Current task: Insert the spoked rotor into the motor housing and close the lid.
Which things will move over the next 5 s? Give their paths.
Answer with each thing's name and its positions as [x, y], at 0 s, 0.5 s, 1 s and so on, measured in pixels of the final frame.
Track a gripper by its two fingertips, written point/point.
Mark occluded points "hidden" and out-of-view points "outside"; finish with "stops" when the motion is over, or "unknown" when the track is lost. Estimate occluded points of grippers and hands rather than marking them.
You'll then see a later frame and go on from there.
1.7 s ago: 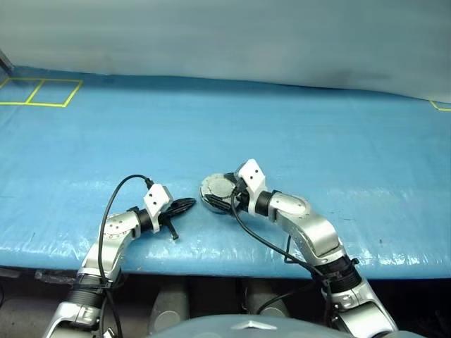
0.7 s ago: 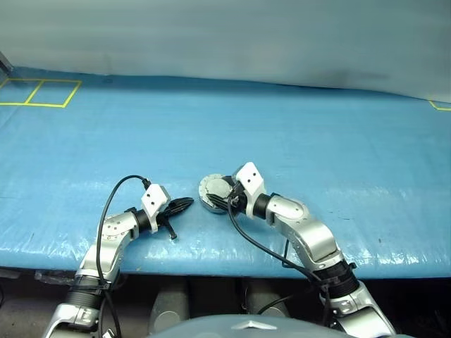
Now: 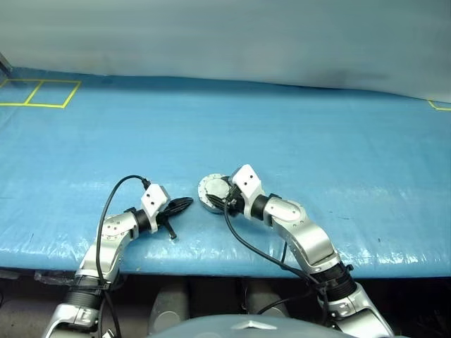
round silver lid: [216, 189] [216, 190] [216, 190] [217, 191] [218, 192] [218, 191] [218, 191] [218, 191] [217, 190] [219, 186] [224, 181]
round metal motor housing: [217, 195] [217, 195] [217, 195] [218, 195] [218, 196] [218, 196] [218, 196] [218, 196] [218, 194] [220, 190] [224, 185]
left gripper: [192, 199]/[193, 201] [198, 192]/[199, 194] [204, 185]/[205, 187] [207, 184]/[209, 186] [206, 188]/[208, 190] [205, 189]/[206, 192] [204, 189]/[206, 192] [204, 189]/[205, 192] [203, 190]/[204, 192] [201, 187]/[202, 189] [199, 181]/[200, 183]
right gripper: [206, 194]/[221, 177] [206, 195]/[221, 178] [206, 195]/[221, 179] [206, 195]/[222, 179] [208, 196]/[223, 180] [209, 186]/[228, 172] [222, 182]/[235, 178] [229, 188]/[234, 193] [229, 190]/[232, 197] [233, 184]/[235, 192] [238, 176]/[240, 184]

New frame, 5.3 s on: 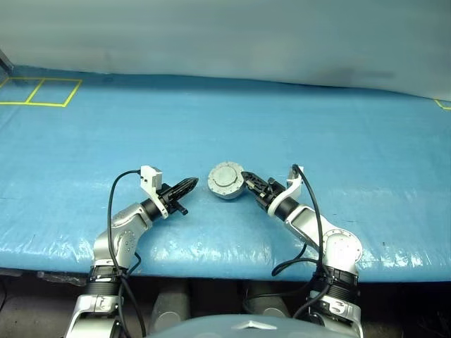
round silver lid: [226, 177] [223, 167] [216, 160] [207, 156] [206, 156] [204, 156] [205, 156] [204, 156] [196, 158] [178, 153] [156, 149]
round metal motor housing: [227, 182] [224, 172] [217, 164] [208, 159] [206, 160] [205, 159] [205, 159] [205, 159] [197, 160] [178, 155] [157, 152]
left gripper: [197, 177]/[199, 180] [201, 170]/[201, 176] [204, 161]/[202, 171] [209, 153]/[206, 167] [209, 151]/[207, 164] [209, 149]/[207, 161] [210, 149]/[208, 161] [209, 149]/[208, 161] [200, 149]/[199, 161] [180, 144]/[182, 156] [159, 140]/[160, 152]
right gripper: [241, 172]/[243, 180] [240, 162]/[241, 171] [233, 154]/[235, 163] [226, 149]/[228, 158] [225, 149]/[226, 158] [223, 149]/[225, 158] [224, 148]/[225, 158] [224, 148]/[225, 158] [226, 141]/[230, 155] [227, 141]/[232, 156] [225, 144]/[231, 159]

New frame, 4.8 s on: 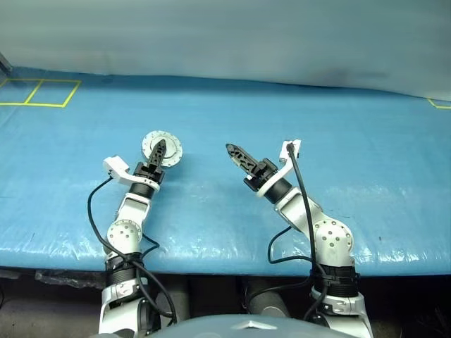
round silver lid: [162, 149] [148, 150] [142, 153] stops
round metal motor housing: [162, 151] [149, 154] [143, 158] stops
left gripper: [164, 139]/[166, 151] [151, 141]/[150, 154] [136, 138]/[133, 157] [137, 130]/[125, 142] [193, 157]/[173, 148] [216, 180]/[195, 161] [223, 192]/[203, 171] [223, 191]/[203, 169] [222, 194]/[202, 172] [225, 197]/[206, 174] [226, 197]/[208, 174]
right gripper: [225, 144]/[231, 158] [225, 144]/[231, 159] [225, 144]/[231, 159] [225, 144]/[233, 155] [237, 148]/[251, 144] [243, 162]/[258, 153] [246, 171]/[260, 159] [247, 170]/[261, 158] [245, 167]/[259, 154] [248, 167]/[262, 155] [253, 162]/[269, 150]

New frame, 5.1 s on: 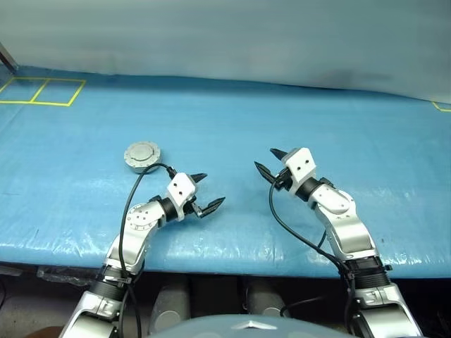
left gripper: [225, 197]/[208, 174] [225, 198]/[207, 176] [225, 199]/[206, 176] [225, 198]/[207, 175] [225, 196]/[207, 173] [221, 191]/[201, 168] [218, 190]/[197, 168] [222, 187]/[202, 165] [221, 190]/[202, 167] stops
right gripper: [254, 161]/[270, 149] [255, 162]/[270, 150] [256, 163]/[271, 151] [256, 163]/[272, 151] [255, 163]/[271, 150] [244, 160]/[257, 147] [240, 159]/[253, 146] [246, 163]/[261, 150] stops

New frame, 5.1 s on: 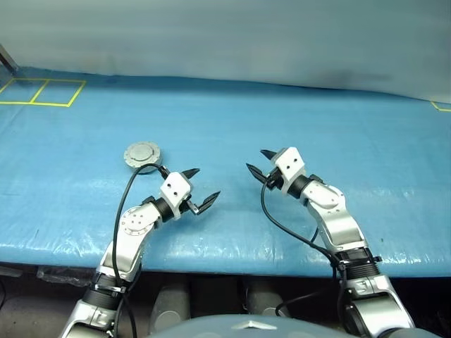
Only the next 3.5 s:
left gripper: [221, 191]/[200, 169] [221, 190]/[202, 168] [221, 189]/[201, 167] [221, 190]/[199, 168] [217, 187]/[196, 165] [216, 186]/[195, 165] stops

